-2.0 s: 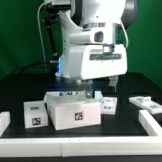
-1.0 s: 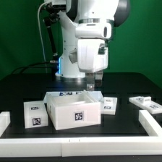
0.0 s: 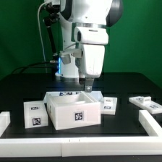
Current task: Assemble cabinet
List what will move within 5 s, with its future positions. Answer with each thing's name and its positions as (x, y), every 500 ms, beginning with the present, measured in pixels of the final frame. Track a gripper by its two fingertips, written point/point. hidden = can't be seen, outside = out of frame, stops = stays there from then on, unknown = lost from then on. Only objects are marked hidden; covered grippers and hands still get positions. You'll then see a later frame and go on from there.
white cabinet body: (73, 110) (73, 110) (73, 110) (73, 110) (73, 110) (73, 110) (70, 109) (70, 111) (76, 117) (92, 123) (107, 124)
robot gripper: (88, 92)/(82, 85) (86, 93)/(80, 85) (77, 94)/(70, 85) (78, 100)/(71, 90) (78, 106)/(71, 95) (79, 112)/(72, 100) (77, 108)/(74, 104) (77, 109)/(74, 105) (82, 113)/(80, 110) (100, 119)/(97, 115) (114, 121)/(111, 117)

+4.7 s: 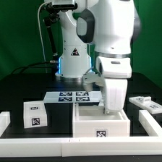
white cabinet body: (100, 124) (111, 124) (121, 125) (122, 125) (123, 125) stops
robot gripper: (108, 121)/(106, 117) (118, 121)/(115, 117) (128, 122)/(125, 118) (129, 119)/(124, 112) (131, 116)/(124, 106) (133, 111)/(124, 99) (137, 100)/(129, 89) (143, 94)/(132, 84) (151, 96)/(134, 85) (153, 99)/(135, 89) (155, 103)/(136, 92)

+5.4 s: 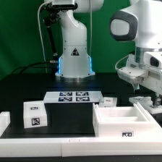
white cabinet door with handle: (147, 105) (147, 105) (147, 104) (143, 99) (134, 95) (123, 94) (119, 94) (119, 95) (120, 96) (121, 97) (123, 97)
robot gripper: (156, 106)/(137, 95) (152, 106)/(139, 98) (148, 104)/(142, 100) (144, 98)/(139, 96) (134, 94)/(131, 91) (122, 93)/(120, 90) (118, 92)/(116, 90) (118, 94)/(116, 91) (119, 95)/(117, 92) (120, 95)/(118, 93) (122, 95)/(119, 92)

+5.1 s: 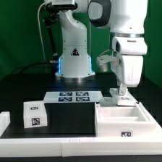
white cabinet door with handle: (123, 97) (124, 97) (124, 98) (126, 100) (128, 102) (130, 105) (133, 110) (135, 113) (135, 114) stops
robot gripper: (122, 95)/(119, 92) (123, 95)/(120, 92) (124, 96)/(121, 93) (125, 98)/(123, 95) (127, 101)/(124, 98) (129, 103)/(126, 100) (132, 109)/(129, 105) (135, 112)/(131, 109) (134, 110)/(129, 103) (134, 105)/(125, 94) (127, 100)/(120, 90)

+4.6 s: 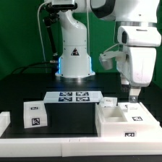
white cabinet door with handle: (107, 106) (107, 106) (107, 106) (107, 106) (107, 106) (107, 106) (108, 105) (107, 101) (106, 98) (106, 96) (106, 97)
robot gripper: (133, 103)/(125, 92) (125, 99)/(119, 90) (117, 96)/(114, 87) (111, 95)/(109, 87) (109, 103)/(108, 94) (108, 106)/(107, 99) (108, 104)/(107, 101) (107, 100)/(107, 97) (107, 97)/(107, 94) (107, 94)/(106, 92) (106, 95)/(106, 92)

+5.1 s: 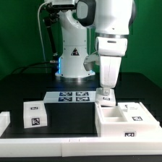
white cabinet door with handle: (106, 97) (107, 97) (107, 98) (107, 98) (107, 98) (105, 99) (105, 100) (108, 105) (109, 107) (112, 110) (112, 113)
robot gripper: (106, 95)/(106, 92) (108, 95)/(107, 93) (108, 96)/(107, 93) (108, 96)/(107, 94) (108, 96)/(107, 94) (105, 97)/(104, 94) (104, 99)/(102, 96) (108, 104)/(106, 101) (109, 106)/(107, 102) (112, 109)/(110, 105) (113, 112)/(111, 108)

